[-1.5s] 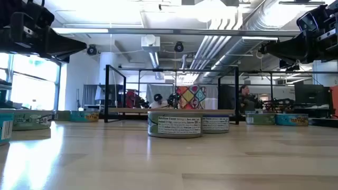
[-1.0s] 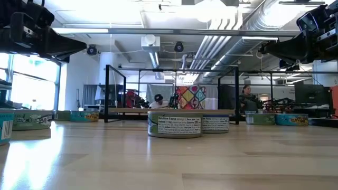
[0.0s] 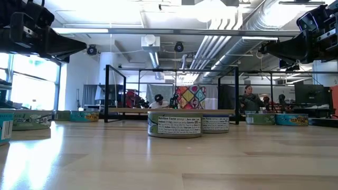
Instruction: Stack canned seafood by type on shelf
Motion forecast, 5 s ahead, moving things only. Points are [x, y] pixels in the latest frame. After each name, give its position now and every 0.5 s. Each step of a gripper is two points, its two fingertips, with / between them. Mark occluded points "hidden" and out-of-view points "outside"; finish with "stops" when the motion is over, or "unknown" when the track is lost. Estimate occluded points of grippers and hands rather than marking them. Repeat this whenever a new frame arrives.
dark blue tuna can: [209, 123] [209, 123] [209, 123] [209, 123] [209, 123] [209, 123] [209, 123] [209, 123] [209, 123] [209, 123] [225, 122]
robot's left gripper: [86, 47]/[86, 47] [86, 47]/[86, 47] [86, 47]/[86, 47] [86, 47]/[86, 47] [86, 47]/[86, 47] [86, 47]/[86, 47] [86, 43]/[86, 43] [86, 36]/[86, 36] [88, 38]/[88, 38] [90, 50]/[90, 50] [92, 59]/[92, 59]
robot's right gripper: [265, 51]/[265, 51] [265, 51]/[265, 51] [265, 51]/[265, 51] [265, 51]/[265, 51] [265, 51]/[265, 51] [265, 51]/[265, 51] [265, 51]/[265, 51] [266, 17]/[266, 17] outside [220, 36]/[215, 43] [224, 117]/[225, 116]

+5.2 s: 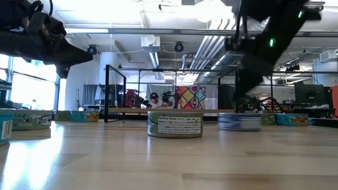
dark blue tuna can: [239, 122] [247, 122] [252, 122] [232, 116] [208, 118] [194, 121] [197, 120] [201, 119] [196, 119] [191, 119] hidden
robot's left gripper: [92, 58]/[92, 58] [92, 61]/[92, 61] [92, 64]/[92, 64] [91, 61]/[91, 61] [90, 61]/[90, 61] [90, 62]/[90, 62] [89, 69]/[89, 69] [93, 64]/[93, 64] [93, 67]/[93, 67] [96, 63]/[96, 63] [113, 68]/[113, 68]
robot's right gripper: [232, 98]/[234, 97] [241, 103]/[241, 101] [248, 125]/[246, 121] [239, 115]/[239, 115] [204, 99]/[204, 99] [190, 105]/[190, 104] [190, 130]/[189, 125] [196, 107]/[196, 105] [206, 121]/[205, 116] [189, 123]/[189, 122] [166, 114]/[166, 114]

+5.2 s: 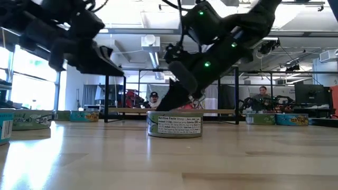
dark blue tuna can: [165, 119] [159, 113] [155, 113] [158, 118] [166, 118] [168, 118] hidden hidden hidden hidden hidden
robot's left gripper: [124, 76]/[124, 76] [140, 96]/[134, 103] [146, 102]/[136, 115] [147, 103]/[136, 116] [154, 105]/[147, 111] [151, 109]/[146, 112] [160, 109]/[158, 113] [152, 78]/[151, 81] [145, 115]/[142, 117] [150, 107]/[149, 110] [149, 90]/[145, 92]
robot's right gripper: [156, 113]/[156, 113] [144, 91]/[144, 91] [143, 89]/[143, 89] [144, 83]/[144, 83] [166, 66]/[166, 66] [194, 107]/[194, 107] [190, 117]/[190, 117] [202, 117]/[202, 117] [192, 112]/[193, 112] [188, 122]/[190, 124] [194, 111]/[196, 111]

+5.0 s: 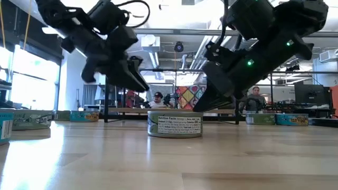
dark blue tuna can: hidden hidden [168, 114] [171, 110] [174, 106] [178, 87] [180, 73] [193, 87] [205, 101] [208, 104] [208, 105]
robot's left gripper: [149, 90]/[145, 92] [167, 117]/[161, 122] [163, 112]/[163, 112] [168, 101]/[168, 101] [173, 95]/[173, 95] [153, 73]/[152, 73] [123, 70]/[122, 70] [120, 63]/[120, 63] stops
robot's right gripper: [194, 111]/[196, 111] [190, 108]/[193, 108] [193, 90]/[194, 89] [191, 121]/[186, 105] [179, 120]/[177, 109] [192, 80]/[193, 77] [179, 76]/[182, 74] [204, 99]/[207, 95] [201, 107]/[205, 102] [205, 107]/[207, 106] [200, 96]/[201, 95]

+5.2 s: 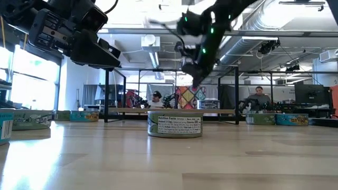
dark blue tuna can: [37, 118] [37, 118] [37, 118] [37, 118] [37, 118] [41, 115] [51, 109] [82, 118] [97, 119] [107, 119] [115, 120]
robot's left gripper: [119, 64]/[119, 64] [115, 63]/[115, 63] [128, 50]/[128, 50] [129, 50]/[129, 50] [88, 79]/[88, 79] [30, 98]/[30, 98] [56, 116]/[56, 116] [86, 94]/[86, 94] [79, 113]/[79, 113] [114, 92]/[113, 92] [108, 109]/[96, 114]
robot's right gripper: [192, 88]/[193, 87] [219, 101]/[219, 101] outside [326, 98]/[326, 98] [202, 81]/[202, 81] [166, 90]/[166, 90] [156, 81]/[156, 81] [158, 85]/[158, 85] [158, 85]/[158, 85] [158, 85]/[158, 85] [156, 81]/[156, 81]

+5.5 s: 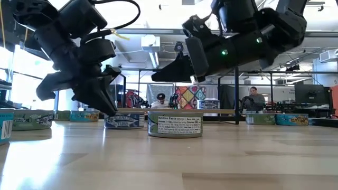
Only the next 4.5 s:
dark blue tuna can: [124, 120] [124, 110] [129, 98] [140, 91] [151, 86] [163, 81] [196, 82] [209, 99] [214, 104] [214, 104]
robot's left gripper: [114, 115]/[113, 115] [123, 93]/[123, 93] [130, 76]/[130, 76] [131, 75]/[131, 75] [136, 66]/[136, 66] [136, 62]/[136, 62] [127, 68]/[127, 68] [130, 69]/[130, 69] [130, 74]/[130, 74] [129, 73]/[129, 73]
robot's right gripper: [151, 80]/[153, 80] [142, 87]/[142, 76] [141, 81]/[144, 70] [149, 88]/[150, 75] [138, 90]/[141, 80] [151, 87]/[153, 82] [199, 87]/[200, 83] [209, 99]/[208, 94] [212, 105]/[211, 95] [197, 97]/[202, 88]

